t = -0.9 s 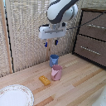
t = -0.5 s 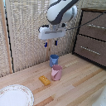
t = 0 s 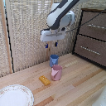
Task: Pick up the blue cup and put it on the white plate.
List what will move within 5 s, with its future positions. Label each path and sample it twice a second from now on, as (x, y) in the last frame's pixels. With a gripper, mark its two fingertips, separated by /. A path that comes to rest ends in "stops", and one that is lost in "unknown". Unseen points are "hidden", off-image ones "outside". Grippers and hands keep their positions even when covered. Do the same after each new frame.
blue cup: (54, 61) (54, 61) (54, 61) (54, 61) (54, 61) (54, 61) (54, 61) (54, 61) (53, 56) (49, 49) (44, 41)
gripper: (56, 46)/(48, 47) (61, 48)/(53, 49) (64, 53)/(56, 54) (63, 59)/(55, 60) (63, 61)/(55, 61) (63, 61)/(55, 61) (63, 61)/(55, 61) (60, 61)/(57, 61) (58, 57)/(58, 57) (55, 47)/(55, 47) (49, 41)/(48, 41)

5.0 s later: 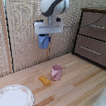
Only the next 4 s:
blue cup: (44, 41) (33, 47) (23, 54) (15, 66) (12, 83) (13, 92) (16, 97) (17, 96) (17, 95)
gripper: (49, 41)/(48, 41) (40, 43)/(39, 43) (31, 50)/(30, 50) (22, 64)/(21, 64) (19, 80)/(19, 81) (19, 92)/(18, 93) (22, 95)/(21, 96) (22, 92)/(22, 93) (26, 84)/(18, 88)

